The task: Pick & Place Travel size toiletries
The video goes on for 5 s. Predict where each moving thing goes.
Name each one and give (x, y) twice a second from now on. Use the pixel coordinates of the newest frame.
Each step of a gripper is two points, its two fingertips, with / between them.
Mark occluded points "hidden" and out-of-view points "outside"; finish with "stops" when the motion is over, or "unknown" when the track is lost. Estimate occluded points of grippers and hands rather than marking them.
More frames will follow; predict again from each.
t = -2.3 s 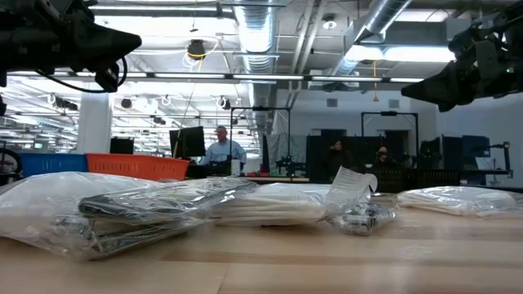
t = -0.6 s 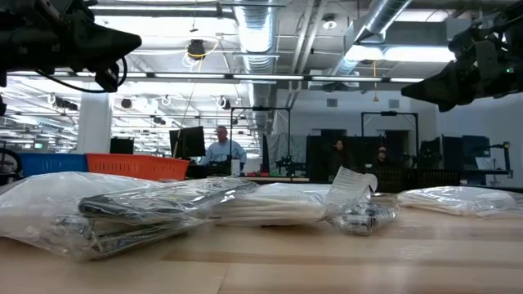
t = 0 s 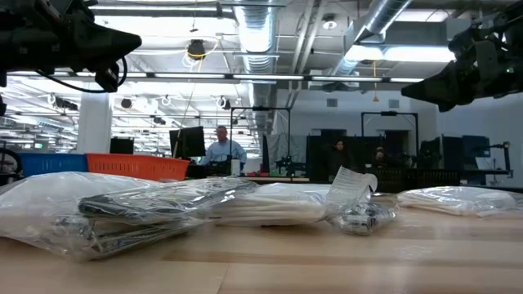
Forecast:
robot's right gripper: (401, 94)/(401, 94) (401, 94)/(401, 94) (401, 94)/(401, 94) (401, 94)/(401, 94) (401, 94)/(401, 94) (401, 94)/(401, 94) (401, 94)/(401, 94) (401, 94)/(401, 94) (401, 94)/(401, 94) (401, 94)/(401, 94) (400, 66)/(400, 66)

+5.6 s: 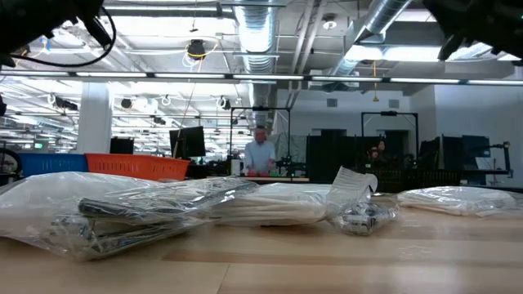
robot's left gripper: outside outside outside (305, 75)/(305, 75) (336, 140)/(336, 140) (337, 142)/(337, 142) (329, 164)/(329, 164) (354, 151)/(354, 151) (346, 176)/(346, 176) (349, 188)/(349, 188) (342, 192)/(342, 192)
robot's right gripper: outside outside (361, 37)/(359, 43) (358, 96)/(359, 98) (359, 168)/(359, 168) (378, 196)/(378, 196) (386, 177)/(386, 177) (381, 162)/(381, 162) (384, 178)/(384, 178) (377, 154)/(377, 154) (378, 154)/(378, 154)

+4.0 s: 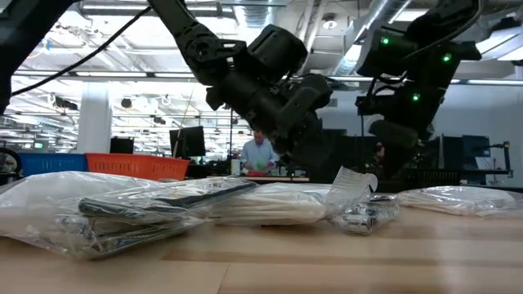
robot's left gripper: (346, 176)/(346, 176) (349, 188)/(349, 188) (342, 192)/(342, 192) (354, 185)/(354, 185) (343, 196)/(343, 196) (314, 199)/(314, 199) (313, 184)/(313, 184) (329, 166)/(330, 166) (334, 175)/(334, 175) (353, 202)/(353, 202) (351, 197)/(351, 197)
robot's right gripper: (384, 178)/(384, 178) (377, 154)/(377, 154) (378, 154)/(378, 154) (380, 156)/(380, 156) (380, 156)/(380, 156) (382, 157)/(382, 157) (372, 152)/(372, 152) (357, 127)/(357, 127) (357, 133)/(357, 133) (362, 139)/(362, 139) (369, 147)/(369, 147)

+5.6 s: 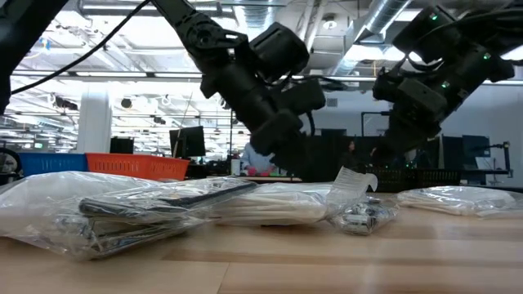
clear bag of black combs: (168, 200) (159, 199) stops
robot's left gripper: (322, 187)/(322, 187) (304, 174)/(304, 174) (303, 184)/(303, 184) (302, 186)/(302, 186) (303, 198)/(303, 198) (303, 196)/(303, 196) (309, 191)/(309, 191) (309, 192)/(309, 192) (305, 196)/(305, 196) (301, 208)/(301, 208) (300, 208)/(300, 208)
robot's right gripper: (370, 164)/(370, 164) (369, 165)/(369, 165) (366, 160)/(366, 160) (367, 138)/(362, 145) (367, 134)/(359, 143) (370, 172)/(362, 173) (359, 165)/(352, 166) (360, 165)/(353, 166) (360, 165)/(353, 166) (361, 167)/(353, 167) (360, 174)/(355, 170)

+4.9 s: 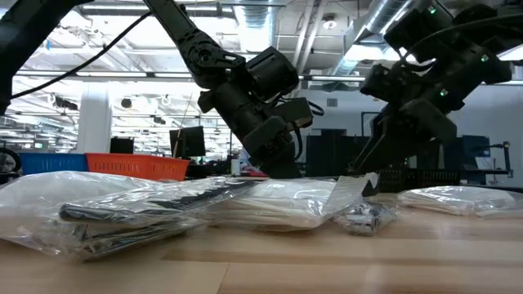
small dark toiletry in clear wrap: (358, 192) (358, 192) (354, 174) (354, 111) (408, 131) (412, 155) (415, 173) hidden hidden hidden hidden
robot's left gripper: (300, 208)/(300, 208) (300, 208)/(300, 208) (297, 197)/(297, 197) (271, 99)/(271, 99) (265, 49)/(265, 49) (269, 54)/(269, 54) stops
robot's right gripper: (360, 172)/(355, 169) (353, 201)/(350, 194) (354, 192)/(354, 192) (377, 115)/(377, 115) (425, 134)/(425, 134) (425, 161)/(426, 161) (422, 169)/(428, 166) (410, 162)/(426, 155) (365, 121)/(375, 121) (337, 75)/(344, 80) (334, 52)/(335, 63)

